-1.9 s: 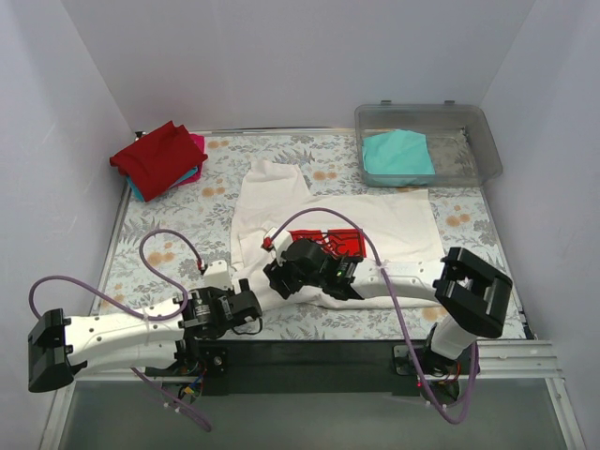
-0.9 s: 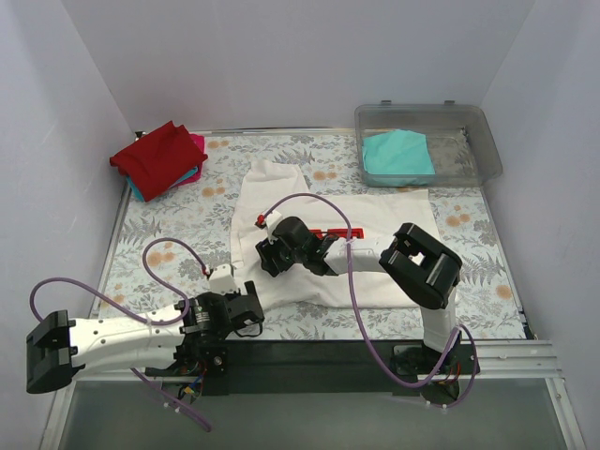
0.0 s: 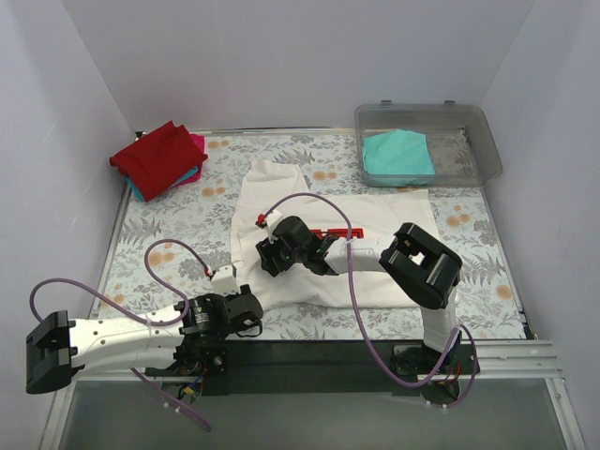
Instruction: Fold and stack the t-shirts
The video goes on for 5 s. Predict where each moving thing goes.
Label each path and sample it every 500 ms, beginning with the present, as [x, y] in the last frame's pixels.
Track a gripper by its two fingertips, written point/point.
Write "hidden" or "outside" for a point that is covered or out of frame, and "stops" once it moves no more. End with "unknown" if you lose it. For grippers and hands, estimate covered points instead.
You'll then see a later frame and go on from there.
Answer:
robot's left gripper: [240, 317]/[257, 313] [236, 319]/[250, 316] [233, 315]/[246, 312] [236, 309]/[243, 307] [234, 299]/[237, 299] [248, 307]/[251, 307] [253, 303]/[287, 300] [230, 272]/[263, 259] [221, 252]/[242, 240] [225, 256]/[240, 247] [235, 253]/[238, 252]
robot's right gripper: [262, 266]/[274, 255] [262, 266]/[274, 255] [262, 266]/[274, 255] [262, 266]/[274, 255] [262, 266]/[274, 255] [262, 266]/[274, 255] [266, 262]/[278, 251] [275, 257]/[287, 246] stops

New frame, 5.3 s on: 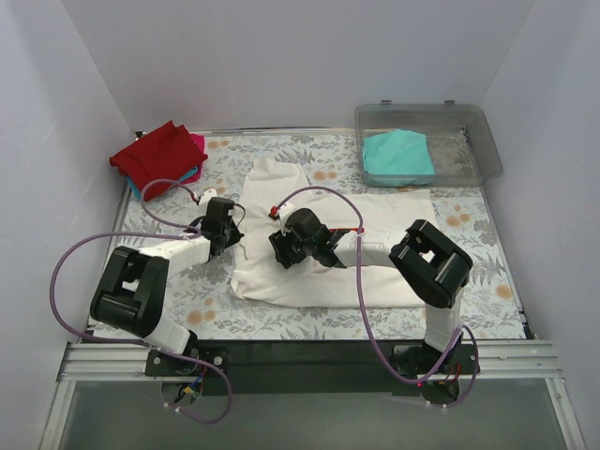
robot's left gripper: [232, 235]/[235, 234] [226, 220]/[229, 219] [210, 232]/[236, 221] [227, 275]/[252, 263] [222, 307]/[246, 298] [219, 306]/[232, 302] [220, 300]/[225, 299] [226, 295]/[229, 294] [263, 265]/[266, 264] [258, 281]/[261, 280] [258, 288]/[261, 287]
robot's right gripper: [277, 258]/[289, 248] [277, 257]/[289, 247] [277, 258]/[289, 247] [277, 258]/[289, 247] [279, 256]/[290, 245] [279, 256]/[290, 245] [278, 254]/[290, 244] [279, 256]/[291, 245] [283, 247]/[296, 235] [284, 264]/[296, 253] [285, 254]/[298, 244]

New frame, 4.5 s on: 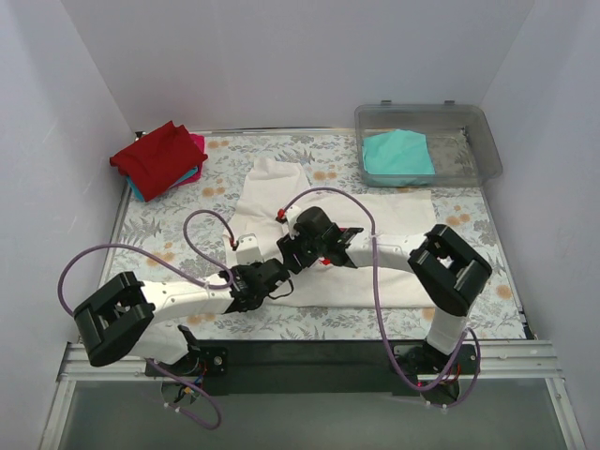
white t-shirt with red print: [329, 244] [327, 245] [327, 245] [326, 246] [324, 249] [319, 257] [318, 263] stops
robot's left gripper: [258, 281]/[261, 281] [258, 288]/[261, 287] [256, 290]/[259, 289] [282, 265]/[285, 264] [275, 272]/[278, 272] [267, 279]/[270, 278] [260, 281]/[267, 280] [261, 172]/[280, 166] [241, 167]/[257, 163] [254, 165]/[269, 160] [262, 172]/[267, 170]
robot's right gripper: [284, 265]/[296, 254] [286, 252]/[299, 243] [308, 230]/[323, 222] [339, 256]/[356, 249] [333, 269]/[349, 263] [326, 280]/[342, 273] [338, 284]/[356, 276] [358, 215]/[378, 211] [371, 213]/[391, 211] stops

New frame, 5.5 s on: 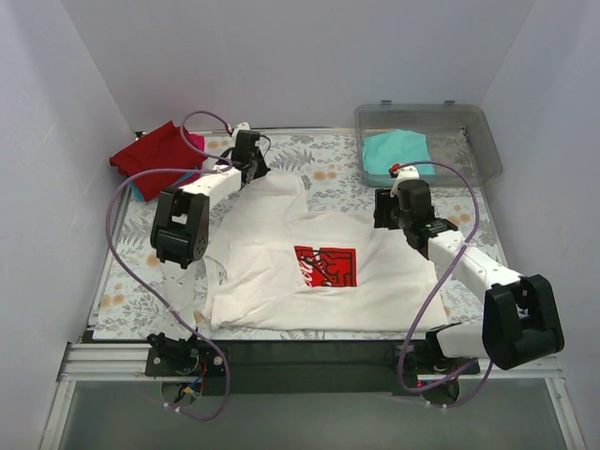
white t-shirt with red print: [318, 264] [318, 264] [318, 264] [318, 264] [318, 264] [318, 265] [319, 268] [320, 270] [322, 278] [322, 280] [323, 283]
robot's left gripper: [260, 170]/[262, 169] [258, 165]/[260, 164] [258, 166]/[260, 165] [257, 167]/[260, 166] [255, 167]/[258, 166] [246, 171]/[249, 170] [238, 175]/[240, 174] [222, 190]/[224, 188] [210, 208]/[213, 206] [204, 222]/[207, 220] [205, 230]/[207, 228]
robot's right gripper: [375, 213]/[395, 212] [400, 203]/[419, 205] [410, 199]/[427, 202] [416, 207]/[430, 211] [420, 209]/[425, 210] [421, 209]/[424, 210] [419, 220]/[422, 221] [430, 225]/[433, 226] [436, 233]/[439, 234] [441, 236]/[444, 237] [445, 240]/[449, 241]

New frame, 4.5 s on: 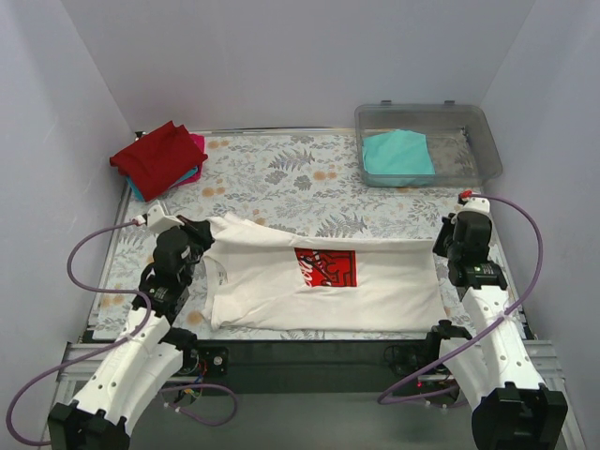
white t-shirt with red print: [322, 280] [323, 283] [324, 284] [324, 285] [324, 284] [324, 284] [324, 284] [324, 278] [312, 256] stops
robot's left gripper: [204, 222]/[207, 220] [205, 230]/[207, 228] [210, 234]/[212, 232] [209, 239]/[211, 238] [209, 244]/[217, 240] [210, 245]/[235, 231] [249, 244]/[275, 236] [250, 246]/[277, 236] [244, 221]/[269, 209] [232, 203]/[259, 193] [217, 238]/[244, 223]
robot's right gripper: [441, 236]/[444, 237] [445, 240]/[449, 241] [440, 249]/[444, 249] [444, 246]/[448, 247] [442, 243]/[455, 246] [426, 232]/[446, 235] [397, 241]/[414, 242] [380, 240]/[395, 239] [373, 223]/[387, 223] [337, 217]/[351, 212] [283, 214]/[294, 207]

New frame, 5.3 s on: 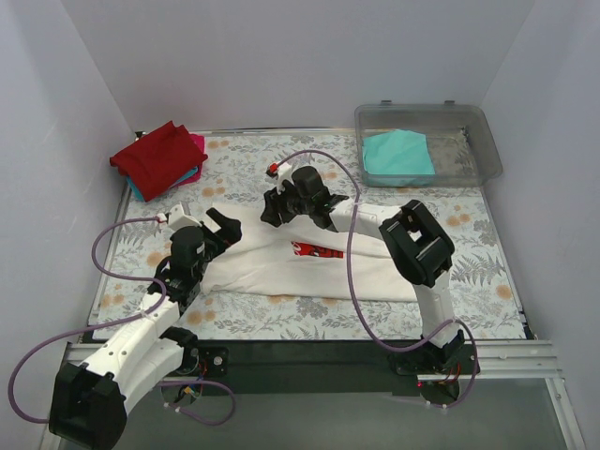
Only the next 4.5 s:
white t-shirt with red print: [312, 256] [312, 256] [312, 256] [312, 256] [312, 256] [312, 256] [312, 256] [313, 256] [315, 253] [322, 247]
robot's left gripper: [212, 237]/[238, 220] [213, 239]/[238, 223] [213, 238]/[239, 222] [213, 240]/[239, 224] [211, 240]/[237, 224] [212, 241]/[238, 224] [212, 242]/[239, 225] [221, 240]/[246, 224] [233, 243]/[258, 228] [247, 214]/[272, 201]
robot's right gripper: [261, 218]/[270, 210] [248, 226]/[256, 218] [245, 229]/[249, 225] [248, 232]/[249, 230] [252, 249]/[253, 247] [256, 259]/[257, 257] [262, 272]/[264, 266] [281, 252]/[286, 245] [333, 244]/[341, 240] [336, 247]/[344, 244]

